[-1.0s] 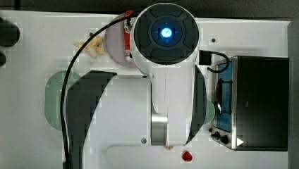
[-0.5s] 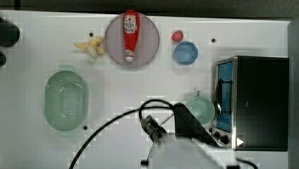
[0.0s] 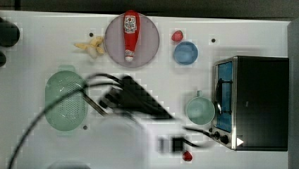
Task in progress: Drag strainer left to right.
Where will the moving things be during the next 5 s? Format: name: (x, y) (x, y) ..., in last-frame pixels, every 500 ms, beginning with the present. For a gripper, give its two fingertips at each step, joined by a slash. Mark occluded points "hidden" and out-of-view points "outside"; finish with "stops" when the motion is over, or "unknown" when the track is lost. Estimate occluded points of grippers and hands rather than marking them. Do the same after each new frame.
green oval strainer: (66, 100) (66, 100) (66, 100) (66, 100) (66, 100) (74, 100) (79, 100) (107, 97) (132, 97) (149, 101) (156, 101)
gripper: (148, 125)/(122, 99) (86, 118)/(71, 96) (61, 120)/(52, 98) (70, 124)/(67, 104) (83, 113)/(83, 94) (90, 110)/(90, 92) (95, 110)/(95, 92) (120, 108)/(122, 90) (146, 106)/(148, 88) (159, 112)/(160, 94) (170, 108)/(170, 90)

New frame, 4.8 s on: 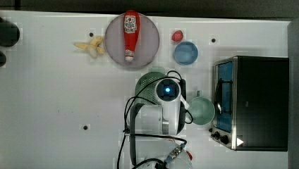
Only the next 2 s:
gripper: (167, 109)/(168, 91) (172, 108)/(167, 89) (171, 104)/(158, 85) (173, 115)/(155, 89) (178, 131)/(154, 102)

